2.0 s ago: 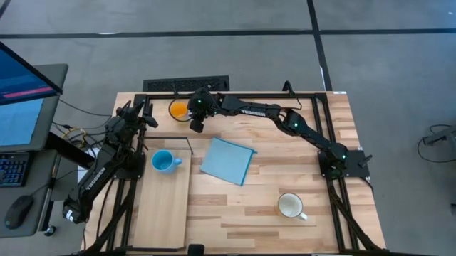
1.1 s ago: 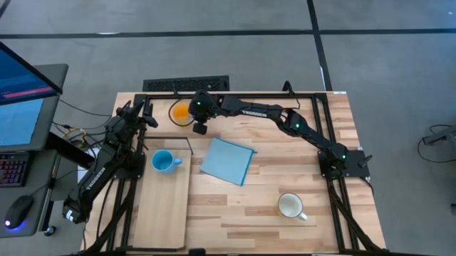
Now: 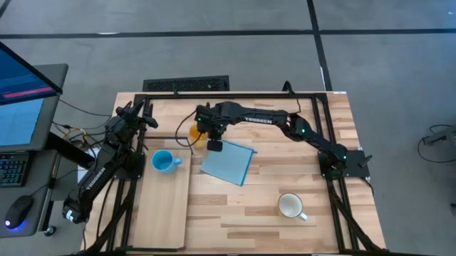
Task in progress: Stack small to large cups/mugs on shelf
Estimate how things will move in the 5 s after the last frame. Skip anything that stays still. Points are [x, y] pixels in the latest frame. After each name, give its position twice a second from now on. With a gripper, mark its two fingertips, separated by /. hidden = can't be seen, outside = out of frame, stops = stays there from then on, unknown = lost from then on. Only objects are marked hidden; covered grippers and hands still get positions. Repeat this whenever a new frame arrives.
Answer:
white mug with orange interior: [200, 136] [204, 138] [206, 144] [205, 158] [203, 166] [202, 170] stops
light blue cloth: [228, 161] [228, 161] [228, 162] [229, 168] [229, 171] stops
robot's right gripper: [212, 138]/[212, 136] [215, 142]/[216, 140] [219, 144]/[219, 141] [219, 156]/[219, 154] [215, 165]/[216, 162] [214, 169]/[215, 166] [214, 171]/[215, 165] [217, 173]/[218, 167] [217, 173]/[218, 166] [216, 175]/[216, 170] [217, 176]/[218, 172]

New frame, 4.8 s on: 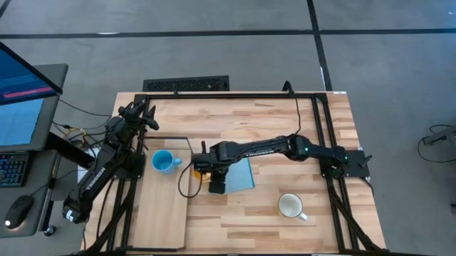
white mug with orange interior: [204, 172] [204, 172] [203, 171] [197, 171] [192, 176] [187, 174] [182, 167] [182, 172] [182, 177] [182, 179] [185, 181]
robot's right gripper: [217, 177]/[217, 172] [217, 175]/[217, 172] [215, 173]/[216, 170] [209, 175]/[209, 172] [207, 184]/[207, 181] [197, 180]/[197, 176] [191, 176]/[192, 173] [187, 190]/[187, 187] [191, 187]/[191, 184] [194, 183]/[194, 180] [196, 184]/[197, 181]

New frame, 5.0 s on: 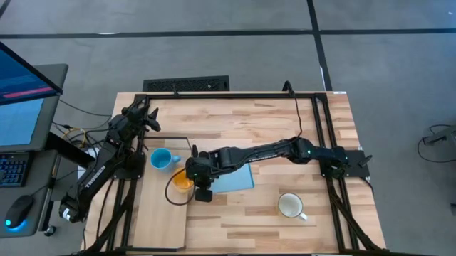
white mug with orange interior: [185, 181] [184, 181] [179, 180] [175, 181] [176, 181] [176, 180] [176, 178] [176, 178] [176, 178] [172, 180] [168, 181]
robot's right gripper: [196, 184]/[197, 181] [196, 185]/[196, 180] [190, 185]/[190, 180] [187, 186]/[187, 181] [188, 185]/[188, 180] [192, 184]/[192, 179] [189, 184]/[189, 180] [188, 183]/[188, 179] [188, 185]/[188, 177] [183, 186]/[182, 175] [179, 188]/[178, 177]

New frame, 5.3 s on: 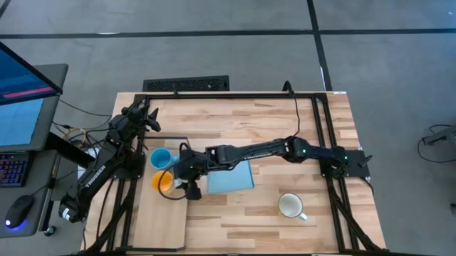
robot's right gripper: [176, 189]/[175, 178] [176, 191]/[175, 181] [176, 189]/[174, 179] [174, 188]/[172, 178] [172, 188]/[171, 178] [174, 186]/[173, 176] [180, 188]/[180, 178] [187, 181]/[189, 171] [186, 159]/[190, 151] [183, 156]/[187, 148] [188, 164]/[192, 156]

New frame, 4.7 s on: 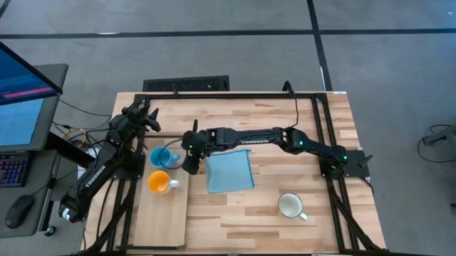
robot's right gripper: [187, 161]/[191, 153] [187, 164]/[190, 155] [180, 160]/[183, 151] [177, 161]/[179, 151] [177, 169]/[178, 159] [181, 166]/[181, 157] [178, 162]/[179, 152] [178, 160]/[179, 151] [178, 157]/[180, 148] [177, 160]/[178, 151] [175, 161]/[177, 152]

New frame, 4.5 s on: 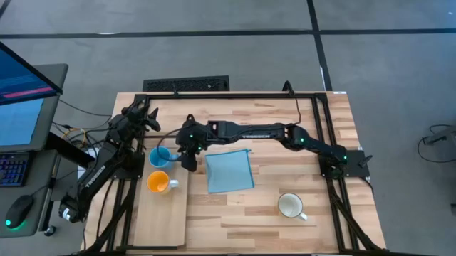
robot's right gripper: [177, 160]/[178, 151] [175, 161]/[177, 152] [175, 162]/[177, 153] [176, 164]/[178, 155] [195, 163]/[199, 156] [233, 155]/[237, 146] [247, 122]/[253, 113] [264, 135]/[269, 125] [314, 176]/[318, 169] [318, 218]/[320, 210] [304, 225]/[306, 218]

